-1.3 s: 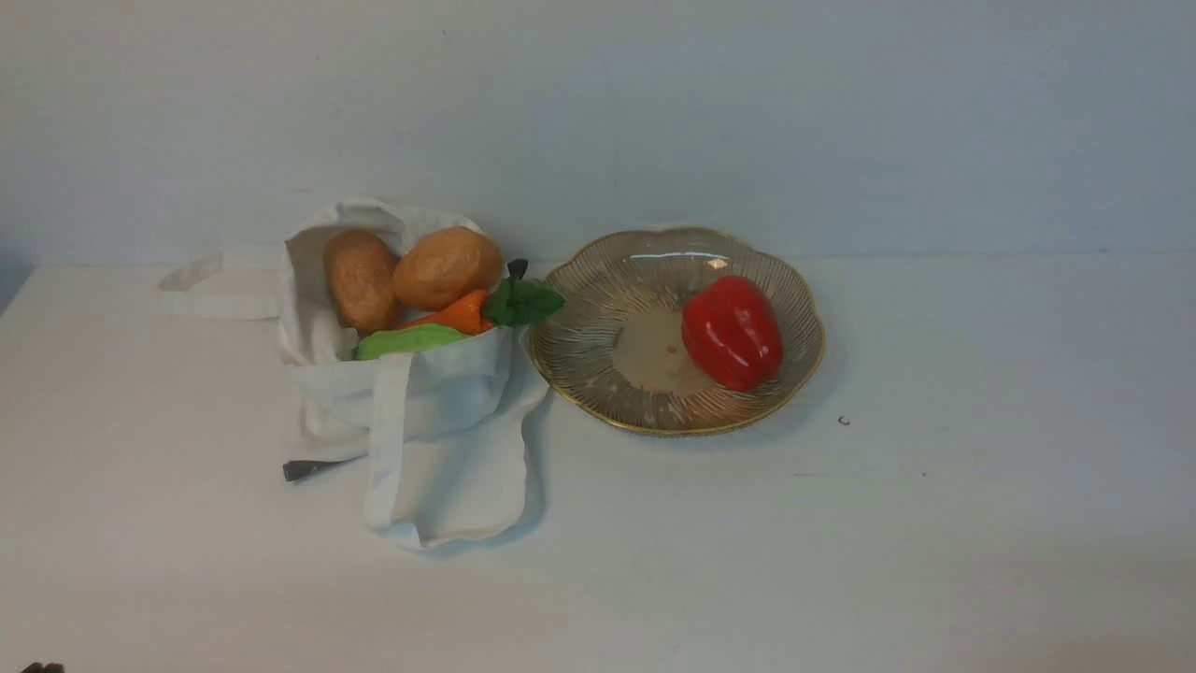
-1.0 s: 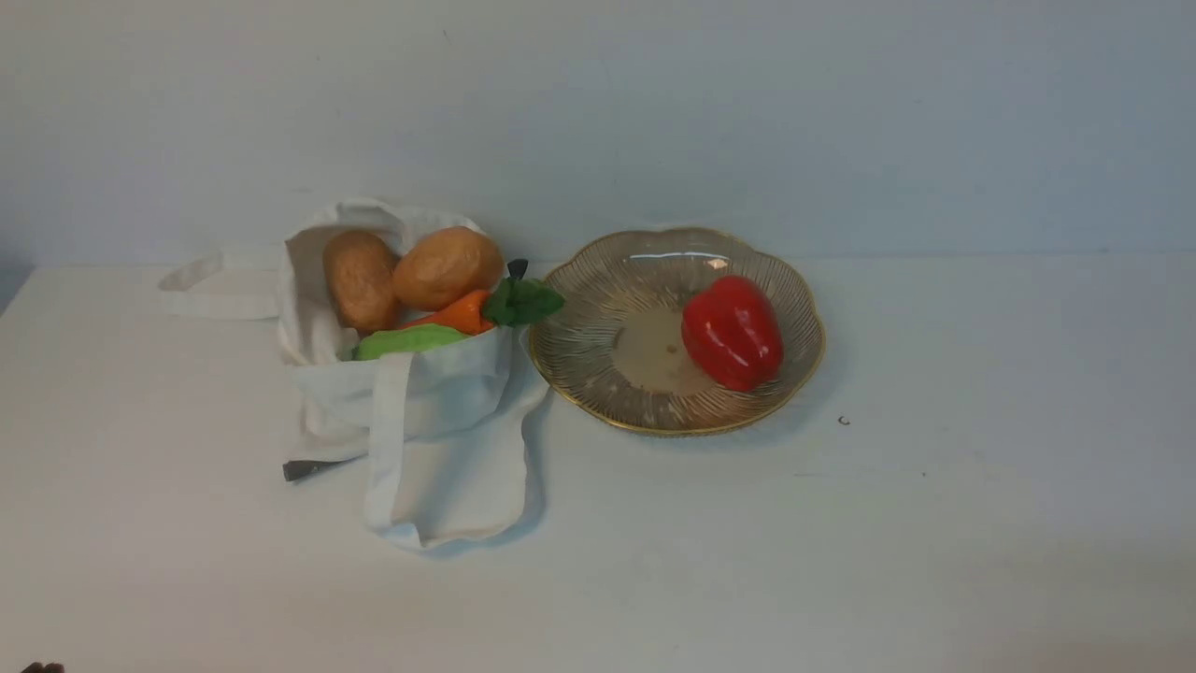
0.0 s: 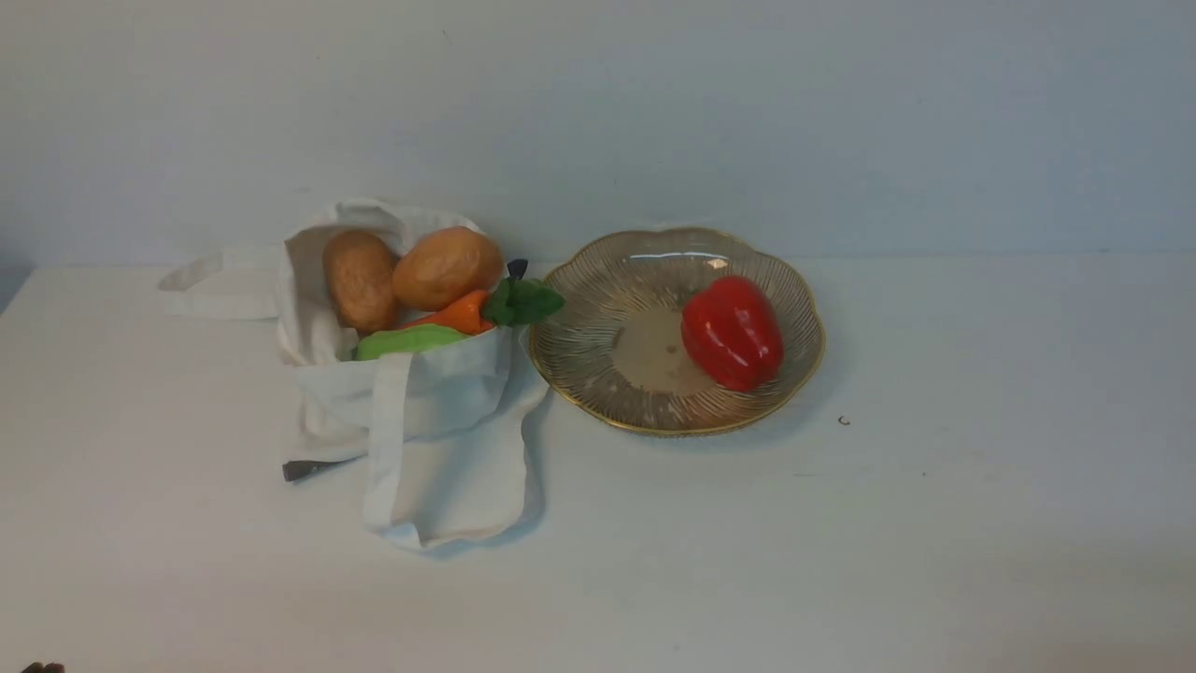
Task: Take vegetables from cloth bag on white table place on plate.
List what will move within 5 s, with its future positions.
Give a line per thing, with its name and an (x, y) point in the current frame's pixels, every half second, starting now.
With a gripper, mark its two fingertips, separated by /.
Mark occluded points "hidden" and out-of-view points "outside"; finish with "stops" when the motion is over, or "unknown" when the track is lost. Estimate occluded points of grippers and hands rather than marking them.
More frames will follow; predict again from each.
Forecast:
robot's left gripper: outside outside (135, 578)/(135, 578) (230, 522)/(230, 522) (331, 283)/(384, 291) (431, 223)/(497, 259) (443, 241)/(484, 269) (454, 229)/(454, 229) (433, 211)/(483, 242) (438, 241)/(501, 280) (443, 259)/(491, 289)

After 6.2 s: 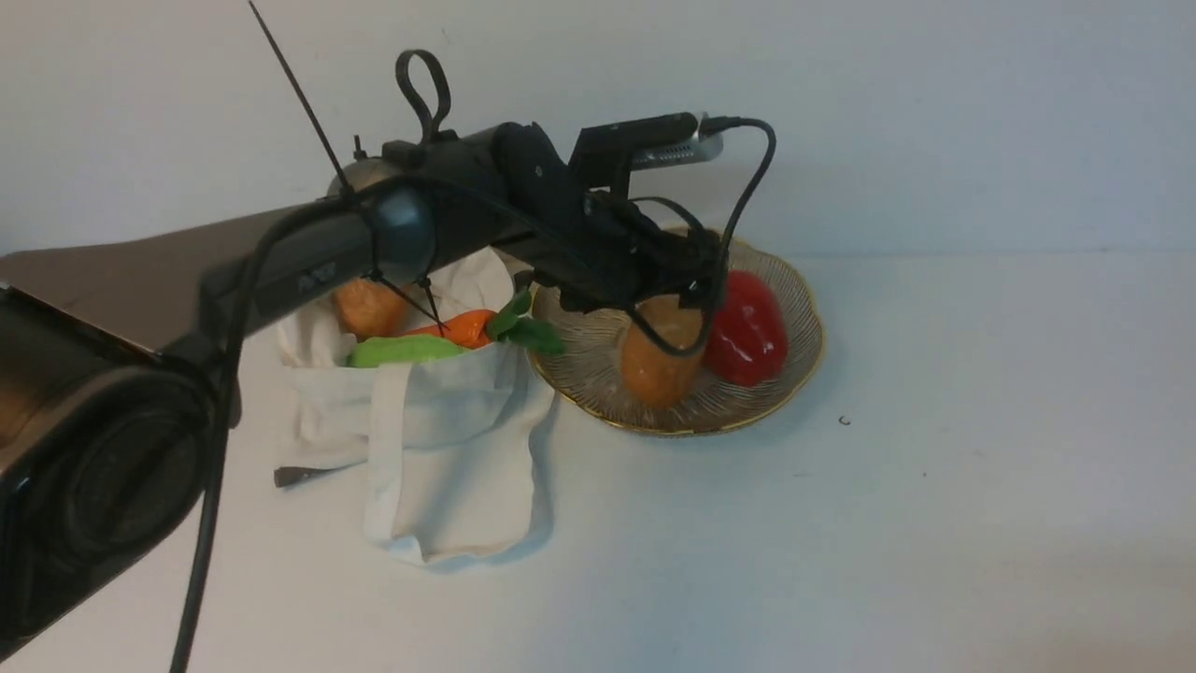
brown potato: (662, 351) (600, 308) (576, 318) stops
robot's left gripper: (640, 297)/(722, 295) (553, 162)/(579, 165) (66, 203)/(66, 203) outside (31, 601)/(31, 601) (79, 627)/(79, 627) outside outside stops

